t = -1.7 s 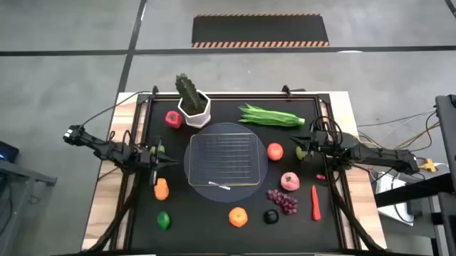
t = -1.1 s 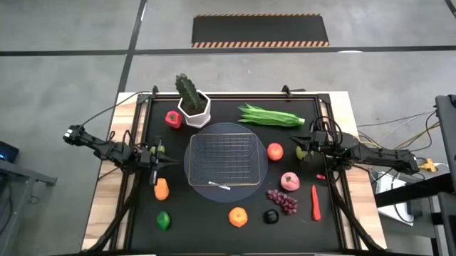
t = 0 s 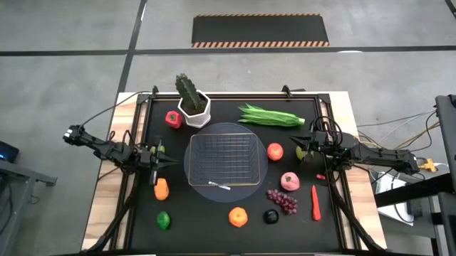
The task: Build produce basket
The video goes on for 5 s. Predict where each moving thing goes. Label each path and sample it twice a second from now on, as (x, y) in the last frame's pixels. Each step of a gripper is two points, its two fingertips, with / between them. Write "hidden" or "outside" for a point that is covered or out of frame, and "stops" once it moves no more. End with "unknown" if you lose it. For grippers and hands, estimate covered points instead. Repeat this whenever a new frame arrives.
left gripper: (180, 162)/(180, 161) (180, 162)/(180, 161) (178, 160)/(178, 158) (166, 148)/(165, 146) (155, 133)/(153, 131) (165, 132)/(162, 129) (170, 132)/(165, 126) (167, 145)/(160, 136) (165, 157)/(154, 145) (164, 161)/(150, 149) (163, 160)/(148, 151)
right gripper: (290, 138)/(290, 137) (290, 138)/(290, 137) (290, 137)/(290, 136) (290, 135)/(290, 133) (294, 132)/(295, 130) (300, 129)/(300, 128) (299, 130)/(299, 129) stops

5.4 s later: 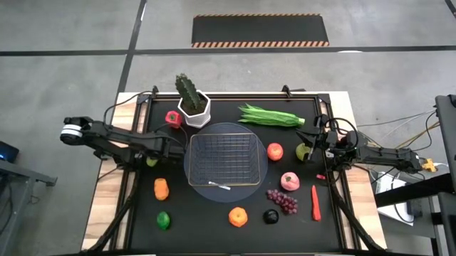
green chayote: (155, 155) (161, 148) (166, 140) hidden hidden hidden hidden hidden hidden hidden (213, 156)
left gripper: (162, 159)/(150, 151) (167, 151)/(155, 143) (172, 144)/(160, 135) (207, 152)/(202, 141) (220, 159)/(219, 147) (221, 160)/(221, 147) (215, 162)/(217, 149) (211, 163)/(214, 148) (211, 164)/(214, 144) (216, 159)/(209, 141) (222, 155)/(205, 138)

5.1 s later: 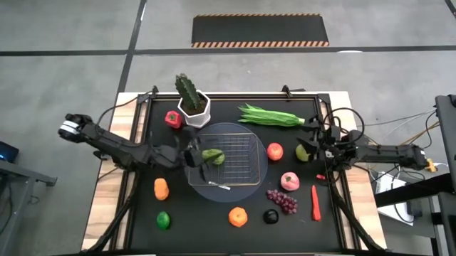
red apple: (275, 151) (275, 151) (275, 151) (275, 151) (274, 151) (274, 151) (273, 151) (273, 151) (273, 146) (272, 141) (264, 139)
left gripper: (223, 154)/(204, 137) (219, 149)/(204, 133) (214, 144)/(204, 128) (210, 139)/(203, 124) (208, 137)/(200, 123) stops
right gripper: (295, 139)/(301, 126) (291, 145)/(294, 130) (286, 151)/(286, 135) (282, 156)/(279, 139) (278, 158)/(276, 140) (274, 160)/(272, 141) (273, 159)/(272, 142) (273, 159)/(272, 144) (272, 154)/(271, 139) (272, 148)/(270, 134) (264, 146)/(261, 131)

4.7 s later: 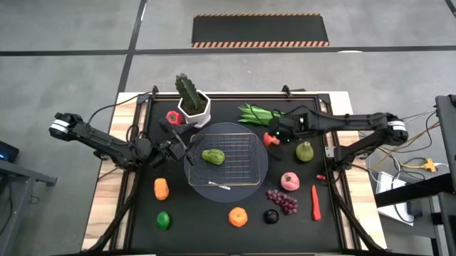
red apple: (272, 139) (259, 139) (234, 153) (233, 156) (231, 157) hidden hidden hidden hidden (232, 154) (232, 154)
left gripper: (205, 136)/(197, 122) (205, 136)/(197, 122) (205, 136)/(197, 122) (205, 136)/(197, 122) (205, 136)/(197, 122) (205, 136)/(197, 122) (205, 136)/(197, 122) (205, 136)/(197, 122) (205, 136)/(197, 122) (205, 137)/(197, 124) (200, 154)/(196, 138)
right gripper: (271, 146)/(270, 132) (259, 146)/(256, 131) (236, 161)/(231, 145) (234, 163)/(230, 148) (233, 164)/(229, 149) (232, 163)/(229, 148) (232, 164)/(229, 147) (232, 165)/(229, 144) (234, 160)/(230, 141) (249, 171)/(247, 147) (258, 173)/(255, 151)

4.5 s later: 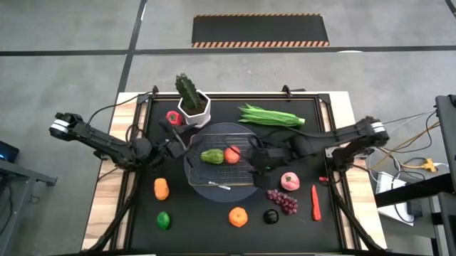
orange mango: (161, 189) (161, 189) (161, 189) (161, 189) (161, 189) (161, 189) (161, 189) (161, 189) hidden (195, 155) (229, 163)
left gripper: (205, 137)/(197, 124) (200, 154)/(196, 138) (194, 170)/(194, 153) (177, 187)/(187, 169) (155, 191)/(175, 182) (151, 192)/(173, 185) (152, 192)/(171, 186) (154, 191)/(169, 186) (155, 186)/(169, 181) (191, 166)/(185, 157) (227, 171)/(228, 156)
right gripper: (249, 171)/(247, 147) (258, 173)/(255, 151) (266, 175)/(262, 154) (273, 176)/(268, 157) (273, 176)/(269, 155) stops

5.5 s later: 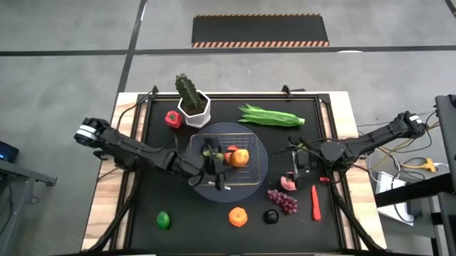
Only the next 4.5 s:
orange mango: (239, 158) (240, 154) (240, 155) (240, 155) (240, 155) (245, 152) stops
left gripper: (236, 166)/(235, 151) (237, 163)/(236, 148) (237, 164)/(236, 149) (237, 164)/(236, 149) (237, 165)/(235, 146) (238, 159)/(233, 141) (237, 154)/(232, 138) stops
right gripper: (271, 178)/(271, 153) (265, 177)/(262, 153) (250, 167)/(249, 147) (242, 162)/(242, 148) (239, 160)/(239, 147) (243, 155)/(244, 144) (243, 149)/(249, 138) (245, 149)/(251, 137) (248, 150)/(252, 138) (250, 151)/(252, 138)

